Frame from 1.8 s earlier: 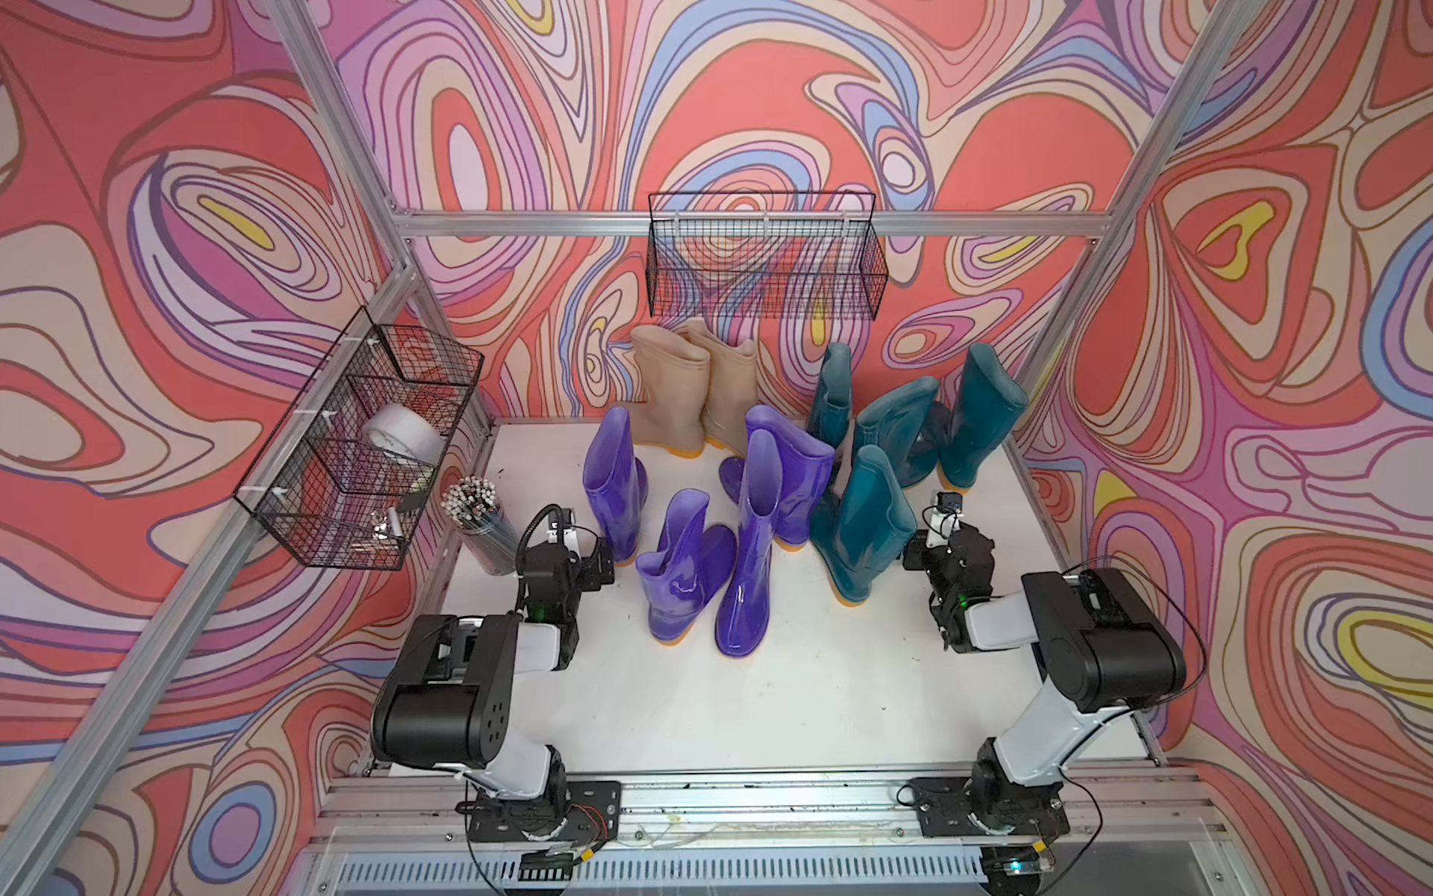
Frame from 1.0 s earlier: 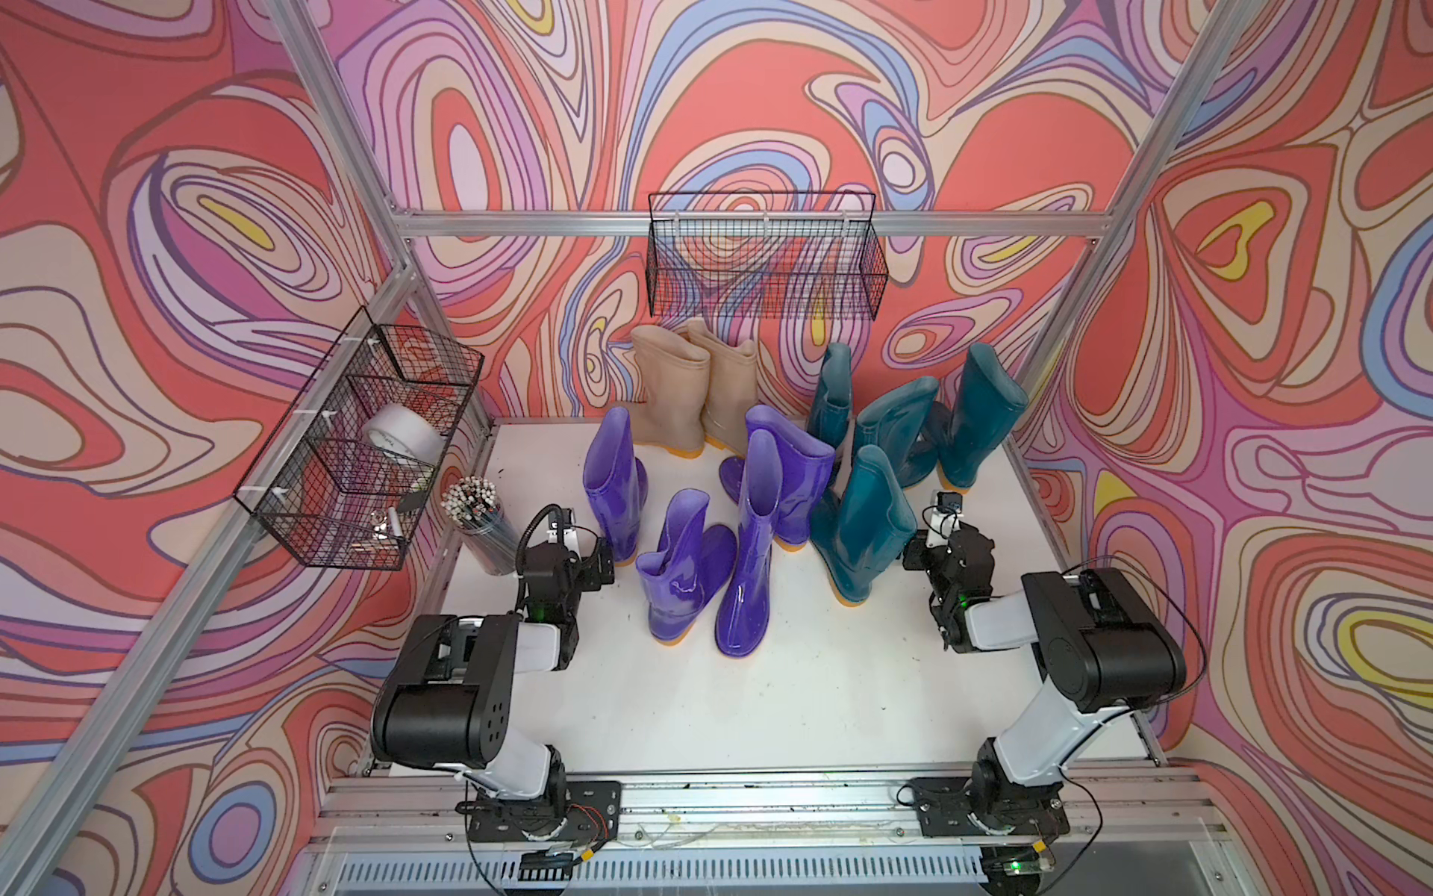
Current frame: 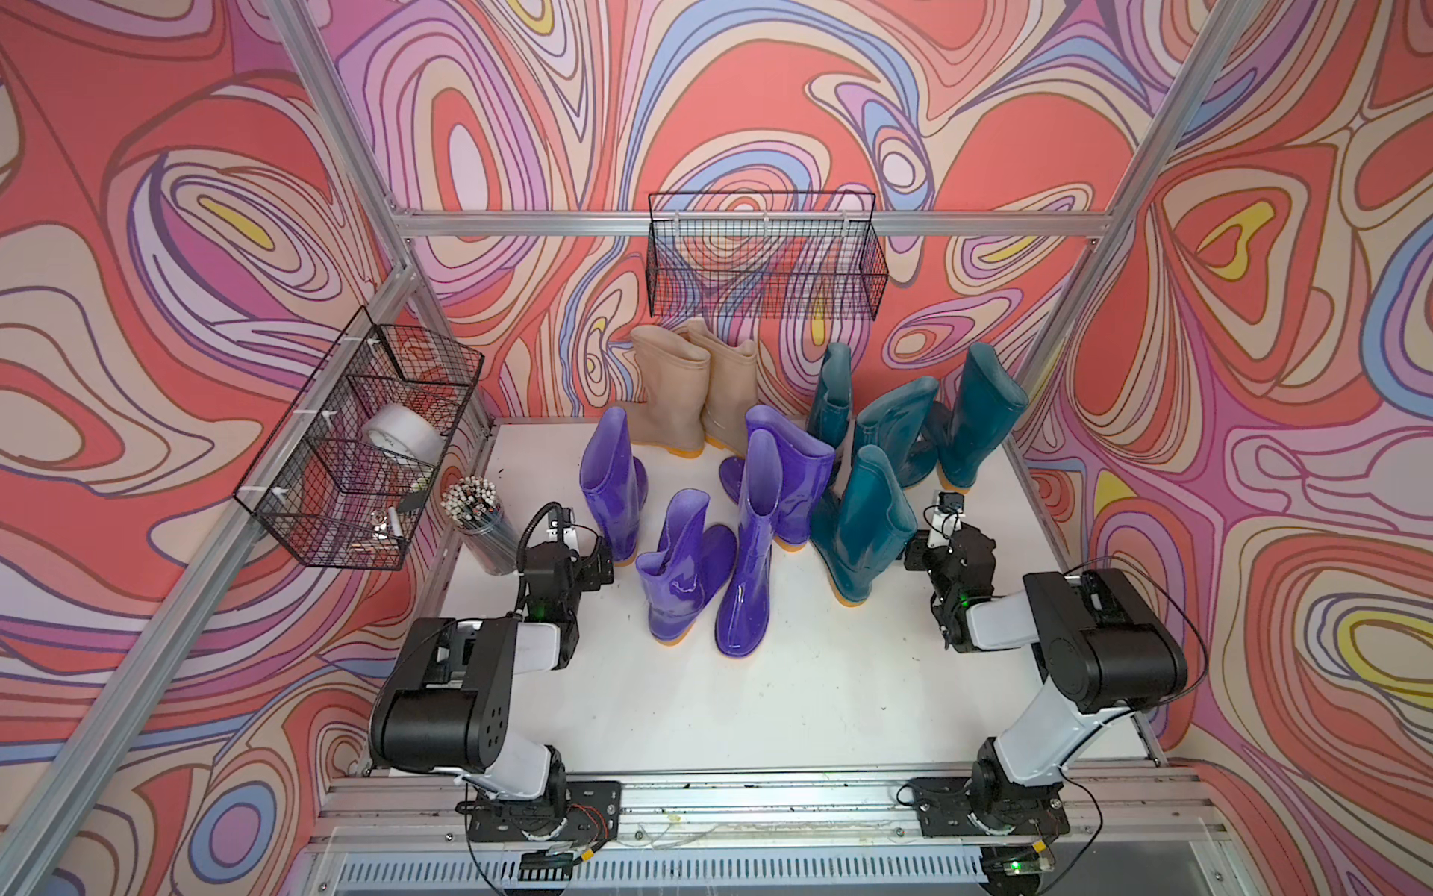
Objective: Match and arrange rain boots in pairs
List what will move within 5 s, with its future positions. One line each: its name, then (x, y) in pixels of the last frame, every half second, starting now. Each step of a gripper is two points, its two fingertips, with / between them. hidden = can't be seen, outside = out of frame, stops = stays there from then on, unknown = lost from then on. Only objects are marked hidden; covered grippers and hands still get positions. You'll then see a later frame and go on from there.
light purple rain boot: (683, 567) (683, 567) (683, 567) (683, 567) (683, 567) (683, 567) (683, 567) (683, 567) (669, 575) (652, 583) (663, 561)
robot's left gripper: (549, 543)/(604, 541) (497, 501)/(565, 489) (534, 538)/(583, 525) (600, 556)/(633, 546) (598, 569)/(640, 564) (591, 580)/(651, 581) (535, 515)/(603, 498) (516, 522)/(581, 498) (520, 518)/(584, 495) (529, 519)/(591, 497) (538, 519)/(598, 496)
robot's right gripper: (896, 520)/(947, 520) (908, 426)/(970, 432) (924, 455)/(965, 466) (899, 481)/(942, 489) (743, 523)/(793, 508) (719, 537)/(772, 524) (647, 628)/(707, 599) (619, 584)/(683, 571) (659, 563)/(674, 559) (671, 574)/(673, 572) (695, 564)/(697, 563)

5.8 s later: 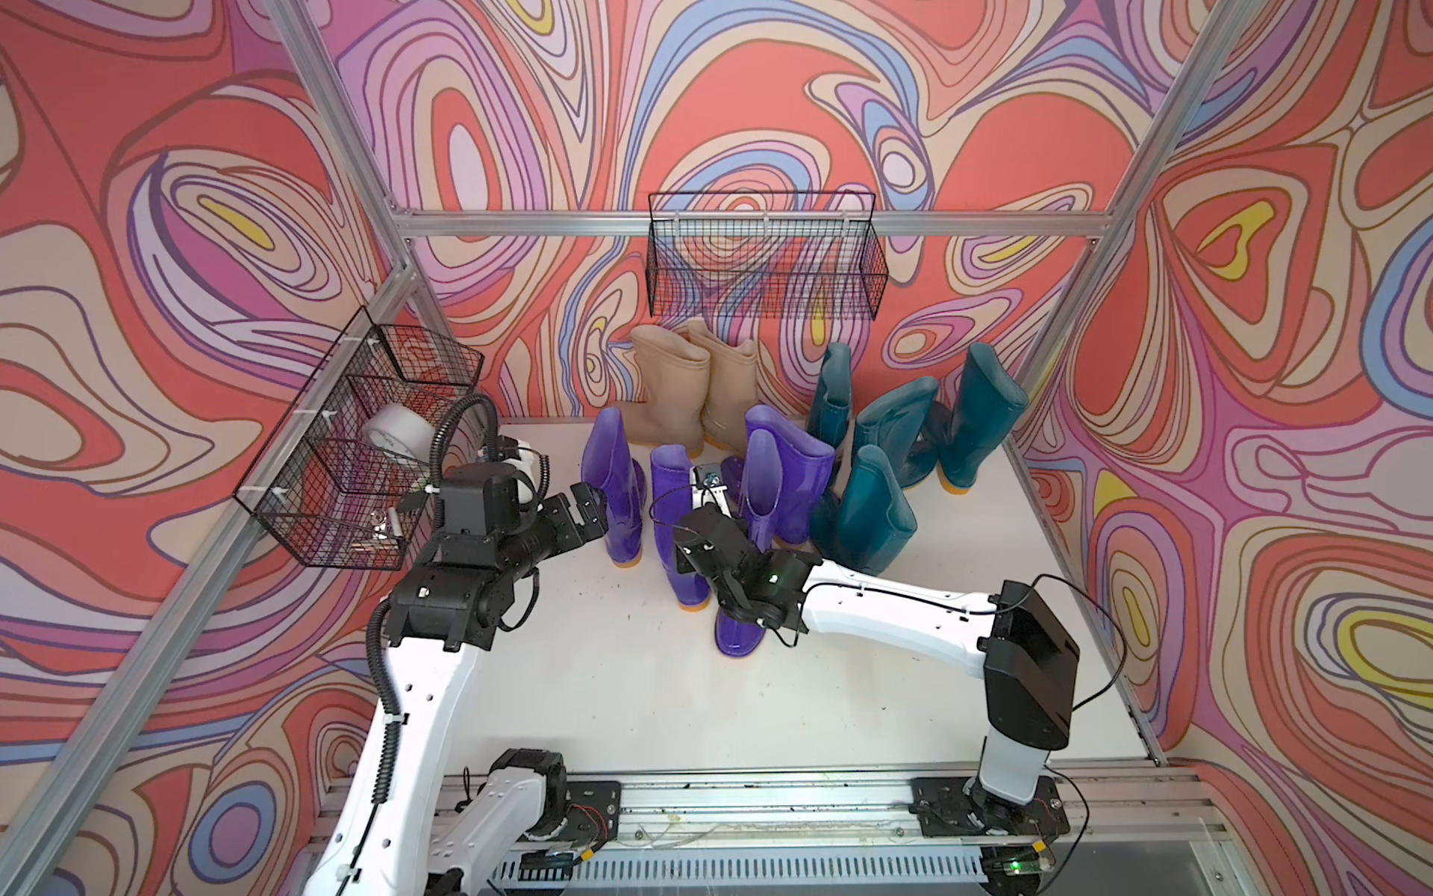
light purple rain boot: (616, 486) (616, 486) (619, 497) (625, 515) (631, 533) stops
robot's left gripper: (545, 517)/(604, 495) (564, 523)/(619, 500) (599, 498)/(602, 497) (615, 532)/(618, 531) (627, 550)/(630, 549) (596, 566)/(647, 558) (587, 470)/(640, 460) (623, 397)/(649, 377) (642, 364)/(662, 341) (655, 375)/(673, 349) (664, 371)/(678, 354)
robot's right gripper: (687, 515)/(696, 513) (661, 523)/(714, 508) (721, 495)/(780, 480) (734, 493)/(792, 479) (729, 499)/(786, 485) (673, 501)/(729, 483) (743, 407)/(781, 399) (781, 380)/(809, 374) (763, 382)/(788, 375) (780, 377)/(807, 371) (783, 398)/(810, 390)

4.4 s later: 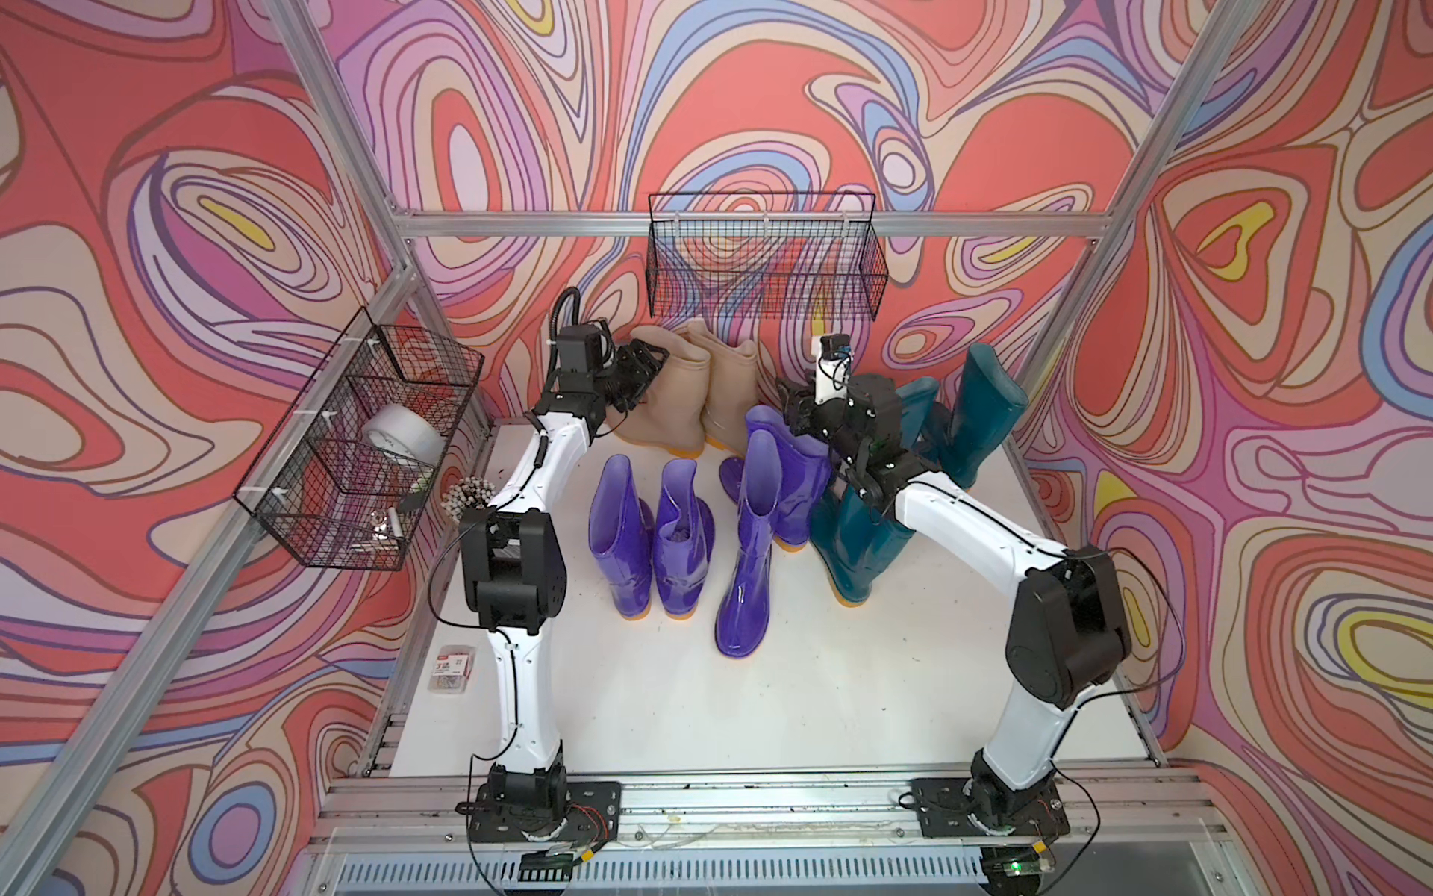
beige rain boot: (665, 394) (665, 394) (661, 393) (631, 415) (596, 406) (602, 407) (613, 419) stops
robot's left gripper: (652, 377)/(670, 351) (663, 367)/(680, 346) (665, 389)/(666, 388) (623, 374)/(625, 373) (583, 366)/(584, 365) (603, 382)/(604, 381) (567, 398)/(595, 386) (600, 384)/(649, 364) (603, 423)/(651, 394) (608, 420)/(647, 401) (614, 402)/(617, 402)
robot's right gripper: (778, 378)/(804, 372) (782, 392)/(809, 384) (795, 402)/(822, 393) (791, 413)/(818, 405) (783, 420)/(810, 411) (771, 431)/(796, 423) (763, 435)/(790, 426) (760, 439)/(795, 428) (770, 450)/(810, 437) stops

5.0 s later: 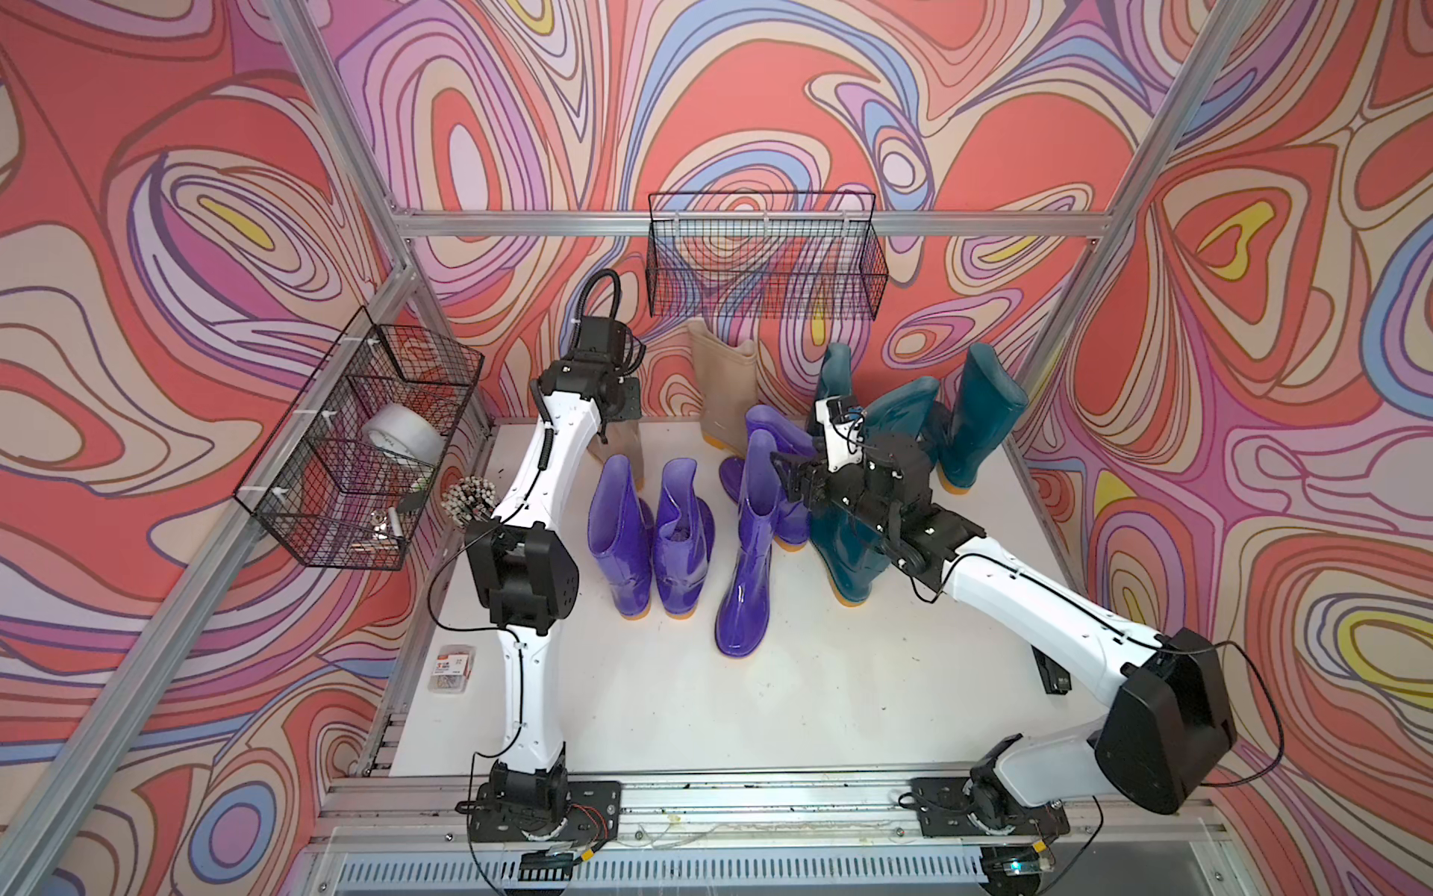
beige rain boot: (613, 419) (610, 419) (609, 420) (600, 421) (587, 419) stops
robot's left gripper: (614, 403)/(617, 403) (603, 406)/(606, 407) (575, 424)/(578, 425) (570, 401)/(573, 401) (555, 387)/(557, 386) (561, 404)/(563, 402) (547, 382)/(585, 360) (552, 392)/(590, 370) (561, 423)/(597, 402) (561, 433)/(597, 414) (564, 439)/(600, 420)
robot's right gripper: (772, 455)/(811, 441) (770, 455)/(808, 442) (762, 449)/(798, 437) (761, 452)/(797, 441) (761, 452)/(797, 441) (761, 452)/(798, 440) (736, 390)/(780, 371) (738, 377)/(777, 365) (729, 372)/(766, 361) (737, 367)/(741, 366) (719, 368)/(743, 361)

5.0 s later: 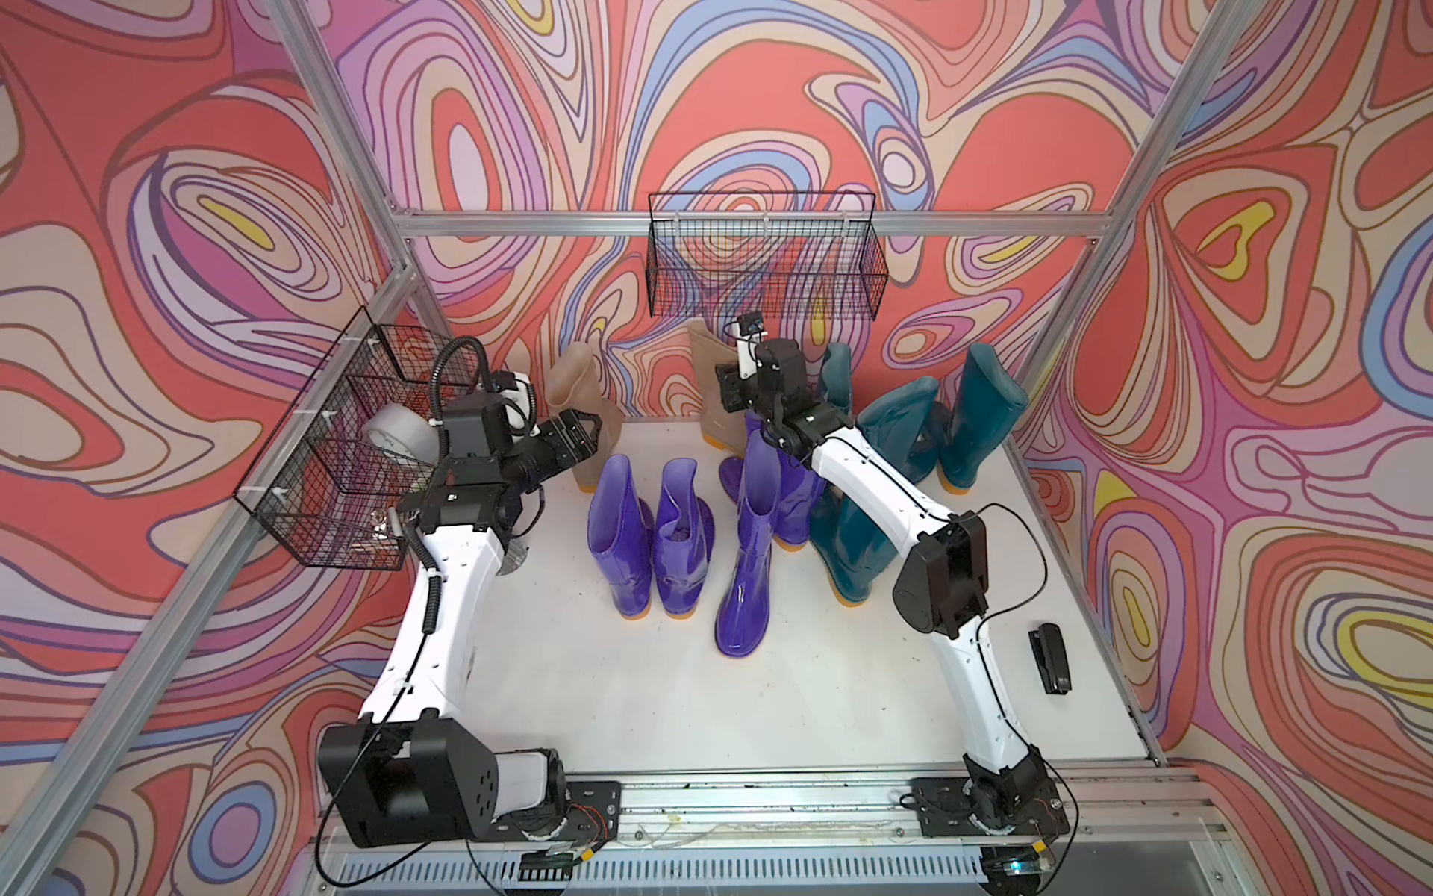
beige rain boot: (725, 390) (725, 390) (725, 390) (721, 388) (686, 399) (667, 411) (668, 419) (683, 419) (686, 420) (690, 423) (677, 421)
robot's left gripper: (564, 439)/(600, 419) (567, 439)/(602, 420) (568, 439)/(603, 420) (565, 438)/(599, 420) (566, 436)/(599, 417) (568, 438)/(600, 419) (579, 431)/(615, 414) (608, 400)/(659, 406) (629, 392)/(671, 402) (664, 399)/(667, 400) (637, 396)/(640, 396)
robot's right gripper: (719, 368)/(743, 361) (737, 365)/(775, 353) (739, 366)/(761, 357) (742, 360)/(743, 360) (689, 373)/(691, 372) (697, 363)/(698, 363) (690, 376)/(691, 376) (711, 370)/(712, 370) (711, 377)/(712, 376) (718, 372)/(719, 372) (726, 356)/(756, 346)

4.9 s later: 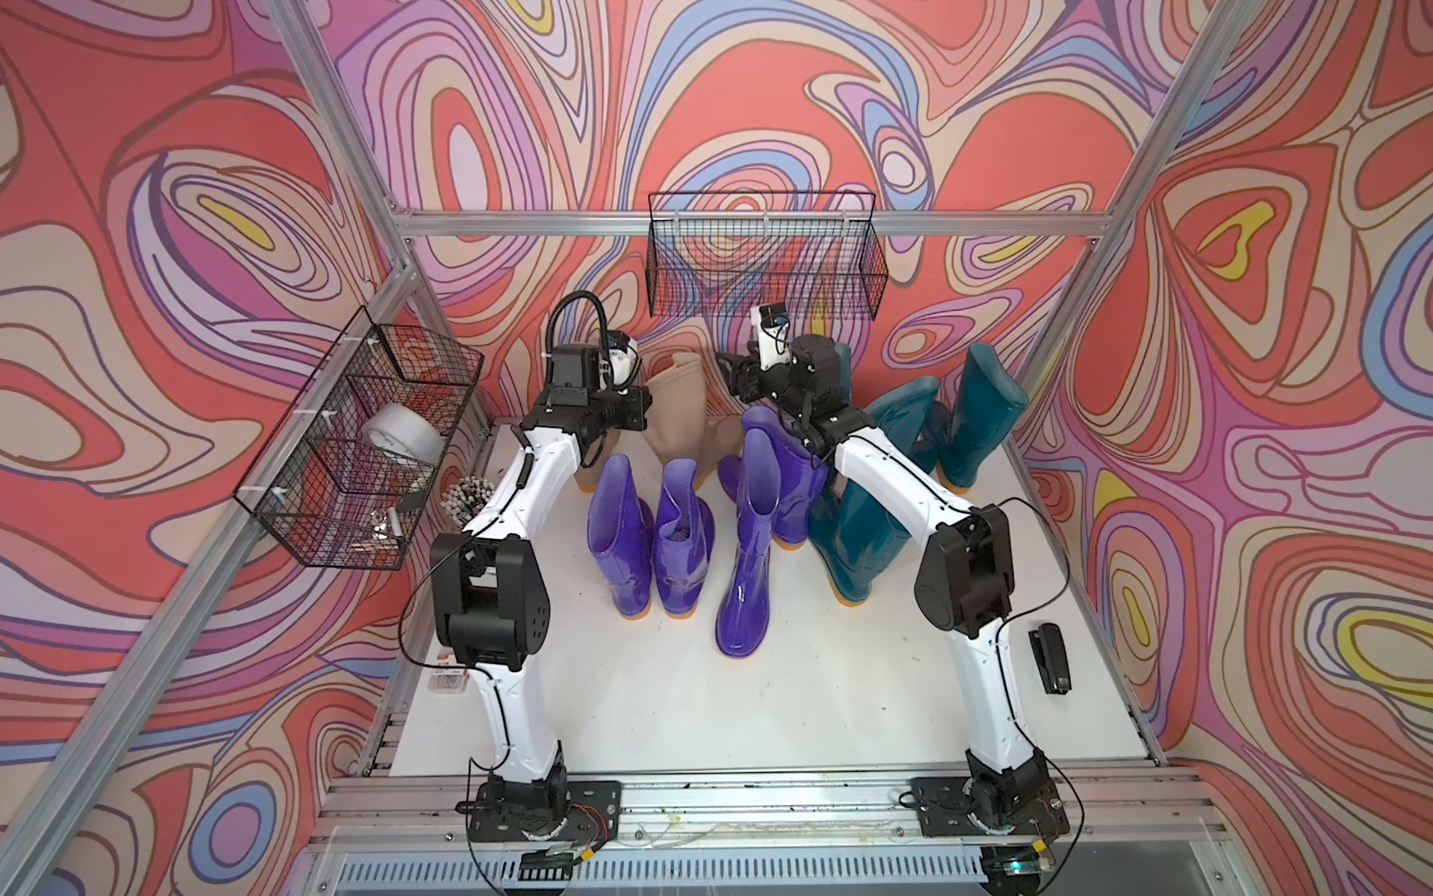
beige rain boot: (685, 421) (653, 421) (630, 419) stops
tall dark purple rain boot: (750, 551) (750, 551) (750, 551) (750, 551) (750, 551) (750, 551) (750, 552) (754, 562) (776, 588) (785, 598) (790, 603)
robot's left gripper: (649, 398)/(651, 398) (613, 389)/(616, 389) (594, 394)/(597, 393) (586, 368)/(626, 356) (573, 346)/(623, 334) (604, 452)/(654, 447) (605, 461)/(652, 455) (605, 457)/(652, 452) (691, 476)/(730, 489) (736, 498)/(778, 536) (741, 488)/(768, 554)
robot's right gripper: (718, 354)/(747, 344) (741, 355)/(773, 345) (741, 365)/(773, 355) (760, 354)/(795, 345) (738, 407)/(778, 392) (738, 492)/(788, 481) (729, 516)/(788, 506) (759, 521)/(762, 521) (797, 558)/(798, 556) (801, 584)/(829, 564) (851, 518)/(894, 503)

